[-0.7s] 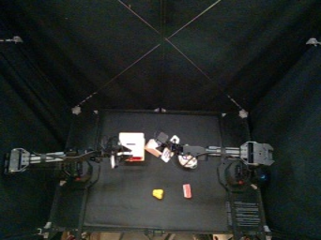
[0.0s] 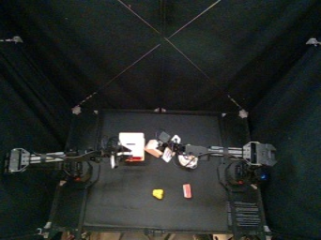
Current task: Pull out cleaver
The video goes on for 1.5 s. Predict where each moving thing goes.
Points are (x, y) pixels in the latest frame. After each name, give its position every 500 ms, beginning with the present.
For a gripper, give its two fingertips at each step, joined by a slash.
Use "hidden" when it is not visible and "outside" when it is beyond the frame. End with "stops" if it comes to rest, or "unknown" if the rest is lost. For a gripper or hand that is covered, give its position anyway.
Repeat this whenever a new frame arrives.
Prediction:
black-handled cleaver: (159, 148) (162, 148) (167, 149) (172, 149)
right gripper: (157, 147)/(157, 149) (160, 147)/(160, 149) (166, 148)/(166, 150) (172, 149)/(172, 151)

